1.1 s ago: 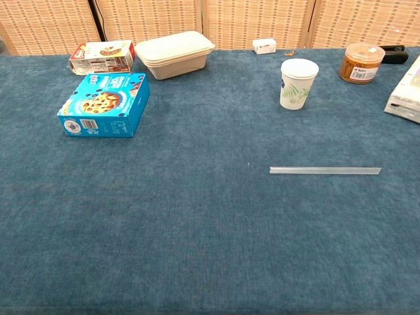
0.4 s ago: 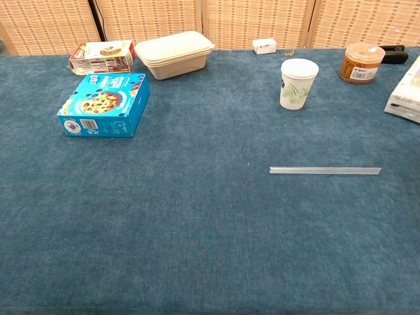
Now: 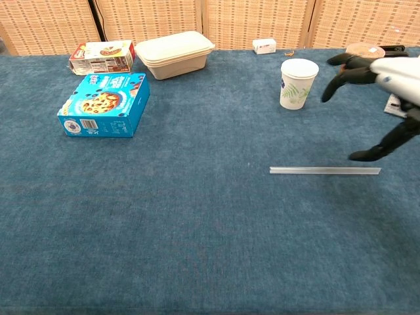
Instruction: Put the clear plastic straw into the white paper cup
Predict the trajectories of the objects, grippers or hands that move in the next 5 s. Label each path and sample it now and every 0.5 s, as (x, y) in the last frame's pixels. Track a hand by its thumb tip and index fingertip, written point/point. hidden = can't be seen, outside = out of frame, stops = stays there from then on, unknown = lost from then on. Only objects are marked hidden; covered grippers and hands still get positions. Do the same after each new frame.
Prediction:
clear plastic straw: (325, 171) (325, 171) (325, 171) (325, 170) (325, 170) (325, 166) (321, 144) (307, 75) (297, 13) (282, 8) (283, 9)
five-fingered robot hand: (350, 157)/(324, 100) (297, 166)/(281, 136) (285, 175)/(273, 154) (288, 174)/(280, 158) (291, 175)/(285, 163) (291, 173)/(288, 164) (290, 153)/(287, 143) (280, 74)/(279, 63) outside outside outside

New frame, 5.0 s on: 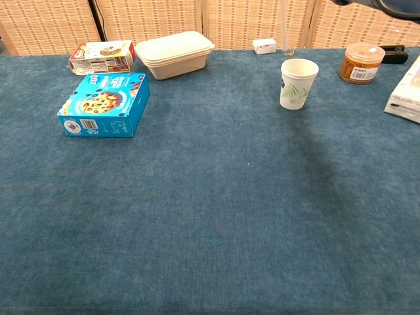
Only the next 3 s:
clear plastic straw: (283, 9) (288, 18) (295, 24) (297, 34) (291, 56) (289, 71) (290, 71)
five-fingered robot hand: outside outside outside (290, 7)/(295, 4) (287, 23)/(294, 8) (299, 11)/(306, 2) (364, 27)/(377, 6)

